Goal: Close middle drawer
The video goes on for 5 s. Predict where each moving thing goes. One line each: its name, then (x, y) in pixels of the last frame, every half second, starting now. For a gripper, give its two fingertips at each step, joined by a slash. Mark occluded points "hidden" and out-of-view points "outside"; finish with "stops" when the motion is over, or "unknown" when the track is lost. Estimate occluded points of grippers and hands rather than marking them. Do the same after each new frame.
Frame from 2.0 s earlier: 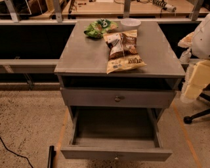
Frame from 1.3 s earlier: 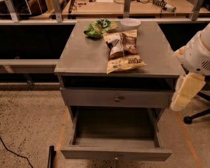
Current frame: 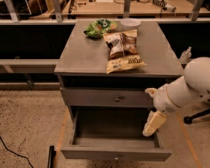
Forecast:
gray wooden drawer with knob: (116, 134) (116, 134) (116, 134) (116, 134) (116, 134) (116, 134) (116, 134) (116, 134) (116, 133) (116, 132) (116, 130)
robot gripper: (146, 91)/(145, 134) (138, 101)/(137, 141) (134, 110)/(134, 148) (134, 116)/(136, 153) (134, 117)/(134, 154) (133, 120)/(133, 156) (133, 122)/(132, 158) (130, 129)/(130, 153) (129, 136)/(129, 153) (129, 139)/(129, 151) (129, 137)/(129, 148)

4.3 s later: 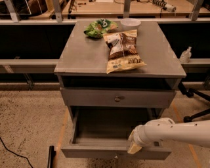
gray wooden drawer with knob: (116, 133) (116, 130) (116, 128) (116, 126) (116, 125) (116, 125) (116, 125) (116, 125) (115, 123) stops
robot gripper: (129, 139)/(129, 153) (129, 138)/(129, 149) (129, 137)/(129, 146) (129, 135)/(129, 143) (129, 133)/(129, 142) (131, 121)/(130, 144) (132, 117)/(131, 144) (131, 117)/(131, 142) (130, 123)/(131, 139) (130, 125)/(130, 138) (130, 125)/(130, 137)

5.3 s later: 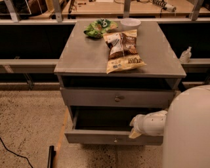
gray wooden drawer with knob: (115, 122) (115, 121) (115, 119) (115, 116) (115, 115) stops
robot gripper: (130, 125)/(130, 137) (130, 124)/(130, 136) (130, 123)/(130, 133) (130, 123)/(129, 128) (130, 122)/(129, 126) (130, 123)/(130, 126) (130, 127)/(130, 130) stops

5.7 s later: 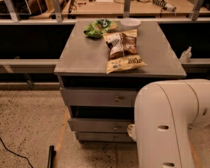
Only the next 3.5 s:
robot gripper: (128, 127)/(127, 130) (128, 126)/(127, 128) (128, 125)/(127, 127) (128, 123)/(128, 126) (130, 122)/(130, 124) (134, 122)/(133, 124) (145, 123)/(144, 126) (154, 124)/(153, 127)

